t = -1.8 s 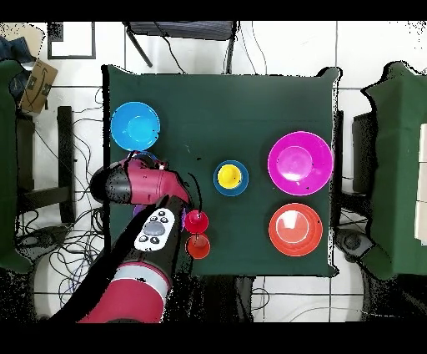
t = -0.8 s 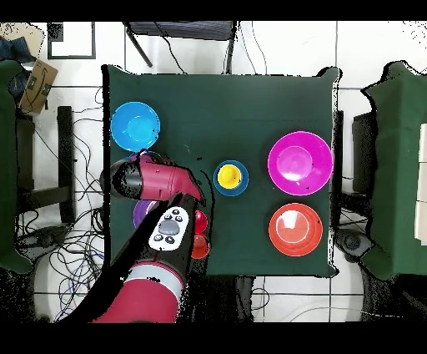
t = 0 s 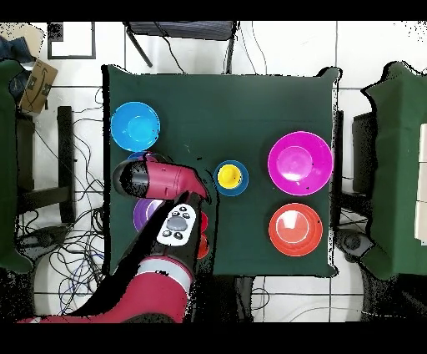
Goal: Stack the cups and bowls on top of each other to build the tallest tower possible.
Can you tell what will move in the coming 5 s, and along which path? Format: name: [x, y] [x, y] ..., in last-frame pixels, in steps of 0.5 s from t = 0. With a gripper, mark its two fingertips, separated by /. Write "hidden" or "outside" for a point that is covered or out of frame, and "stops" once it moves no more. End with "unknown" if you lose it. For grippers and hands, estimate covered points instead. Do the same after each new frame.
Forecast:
gripper: [164, 158]/[176, 164] [163, 157]/[174, 163] [163, 157]/[174, 163] [160, 158]/[171, 164] [148, 160]/[159, 166] [144, 169]/[156, 173] [145, 171]/[156, 175] [143, 170]/[154, 174] [140, 166]/[151, 170] [138, 162]/[149, 166] [142, 161]/[154, 165]

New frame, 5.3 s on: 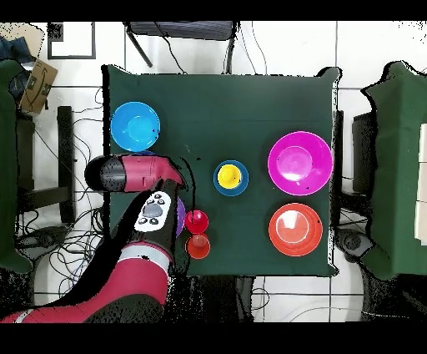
gripper: [144, 160]/[156, 164] [150, 156]/[161, 160] [157, 152]/[169, 157] [165, 152]/[176, 157] [167, 152]/[178, 157] [163, 155]/[174, 161] [156, 158]/[168, 162] stops

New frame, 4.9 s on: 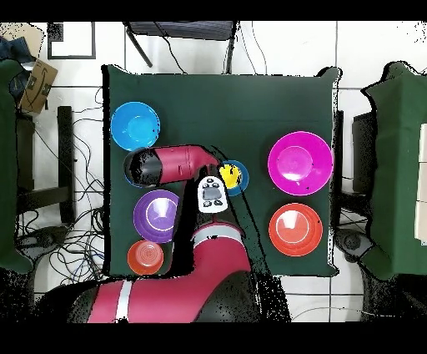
gripper: [157, 158]/[170, 161] [146, 157]/[159, 160] [141, 160]/[153, 162] [143, 164]/[155, 165] [144, 164]/[156, 165] [146, 163]/[158, 164] [146, 164]/[159, 165] [146, 164]/[158, 165] [144, 163]/[157, 164] [144, 164]/[156, 165] [149, 162]/[150, 162]

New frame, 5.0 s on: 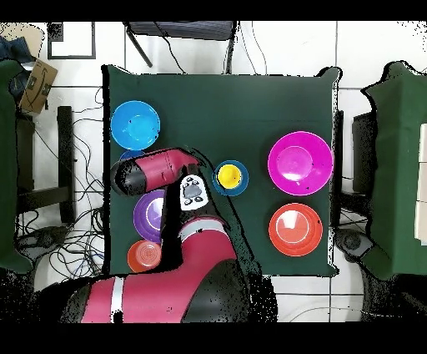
dark blue cup: [135, 167] [136, 166] hidden hidden [196, 136] [214, 132] [226, 138] [232, 147] [230, 153] [225, 156] [230, 154]
gripper: [149, 162]/[150, 162] [152, 158]/[152, 158] [171, 151]/[171, 151] [194, 142]/[194, 142] [218, 138]/[218, 138] [237, 133]/[237, 133] [248, 142]/[248, 142] [253, 152]/[253, 152] [250, 156]/[250, 156] [242, 157]/[242, 157] [248, 155]/[248, 155]

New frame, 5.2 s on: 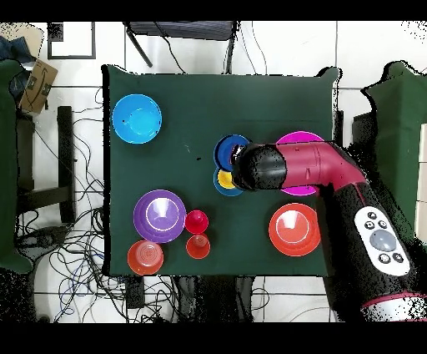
dark blue cup: [233, 153] [238, 156] [232, 160] [227, 162] [223, 166] [222, 167] [223, 167] [229, 167] [229, 169] [224, 172] [213, 175]
gripper: [250, 154]/[250, 154] [254, 157]/[254, 157] [250, 161]/[250, 161] [243, 162]/[243, 162] [239, 166]/[239, 166] [235, 167]/[235, 167] [237, 167]/[237, 167] [244, 167]/[244, 167] [248, 170]/[248, 170] [239, 171]/[239, 171] [226, 175]/[226, 175]

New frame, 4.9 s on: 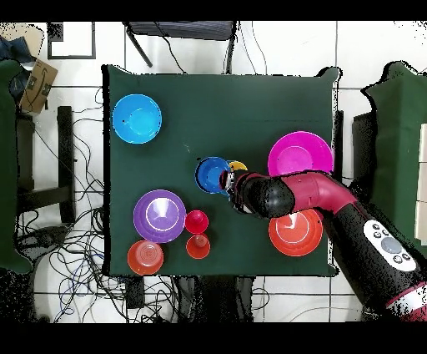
dark blue cup: [213, 175] [213, 176] [217, 179] [220, 179] [224, 178] [228, 175] [232, 173] [236, 172] [238, 174] stops
gripper: [228, 174]/[228, 174] [227, 175]/[227, 175] [232, 179]/[232, 179] [234, 179]/[234, 179] [240, 177]/[240, 177] [244, 174]/[244, 174] [247, 170]/[247, 170] [251, 169]/[251, 169] [251, 171]/[251, 171] stops

